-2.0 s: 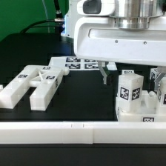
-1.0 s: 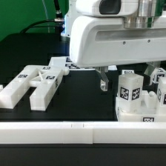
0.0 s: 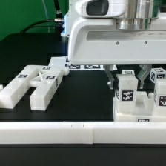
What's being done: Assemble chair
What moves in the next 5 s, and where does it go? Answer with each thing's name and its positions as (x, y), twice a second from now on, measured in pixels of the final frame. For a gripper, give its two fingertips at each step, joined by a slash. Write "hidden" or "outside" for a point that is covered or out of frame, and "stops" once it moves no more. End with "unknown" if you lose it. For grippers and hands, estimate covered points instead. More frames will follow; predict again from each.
gripper: (118, 88)/(134, 88) (121, 87)/(138, 89) (125, 86)/(140, 90) (126, 86)/(141, 91) (114, 85)/(150, 91) (111, 88)/(149, 89) (112, 90)/(146, 87) (115, 90)/(140, 86) (120, 90)/(135, 88) (122, 89)/(139, 90) (125, 88)/(140, 92)

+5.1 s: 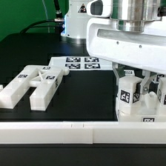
gripper: (125, 88)/(139, 92) (124, 87)/(141, 93) (116, 87)/(151, 94) (110, 89)/(148, 91) (110, 91)/(146, 89) (114, 92)/(140, 88) (120, 91)/(134, 89) (121, 91)/(137, 92) (124, 90)/(140, 93) (125, 90)/(139, 94) (116, 89)/(151, 94)

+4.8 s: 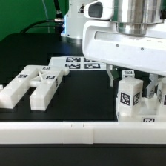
white chair leg: (130, 97) (132, 94) (129, 97) (129, 97) (129, 97) (127, 98) (126, 98) (126, 98) (127, 98) (128, 98) (129, 99)
white chair seat: (146, 109) (145, 108) (145, 109) (145, 109) (145, 109) (143, 110) (142, 111) (143, 111) (144, 110) (144, 110) (145, 110)
gripper: (120, 89)/(144, 95) (114, 90)/(151, 93) (110, 92)/(146, 92) (111, 95)/(141, 90) (114, 95)/(133, 90) (118, 94)/(130, 91) (118, 93)/(134, 93) (120, 92)/(136, 94) (123, 91)/(137, 95) (119, 89)/(145, 96) (111, 89)/(149, 94)

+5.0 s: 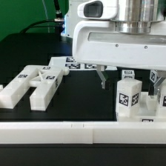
white chair leg: (129, 99) (129, 99) (129, 99) (130, 99) (130, 98) (130, 98) (128, 98) (126, 98) (125, 98) (126, 99) (126, 99)
gripper: (111, 89)/(149, 94) (110, 91)/(147, 92) (114, 93)/(146, 89) (116, 95)/(140, 89) (122, 93)/(134, 90) (121, 92)/(137, 92) (119, 91)/(136, 93) (116, 90)/(135, 93) (109, 87)/(146, 92) (110, 82)/(146, 87) (108, 88)/(143, 91)

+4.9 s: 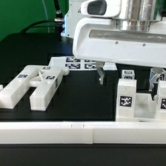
white chair leg: (126, 99) (126, 99) (126, 99) (127, 93) (128, 83) (129, 72) (126, 73) (118, 80) (112, 85) (108, 88) (102, 92)
white chair seat: (143, 111) (143, 111) (143, 111) (143, 106) (143, 98) (143, 90) (139, 87) (131, 86) (124, 82) (118, 77) (116, 74)
gripper: (109, 85)/(144, 89) (106, 97)/(140, 100) (103, 108)/(136, 111) (111, 110)/(128, 112) (116, 110)/(118, 110) (116, 91)/(118, 92) (111, 86)/(113, 86) (100, 78)/(102, 78) (97, 76)/(98, 76) (95, 67)/(96, 67) (83, 68)/(106, 67)

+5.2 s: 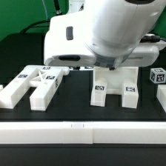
gripper: (80, 68)/(109, 67) (77, 68)/(107, 67) (68, 69)/(101, 68) (59, 72)/(94, 71) (36, 77)/(71, 77) (30, 80)/(63, 81) (24, 81)/(54, 84) (24, 84)/(55, 87) (25, 94)/(55, 97) (28, 99)/(57, 102) (36, 100)/(49, 101)

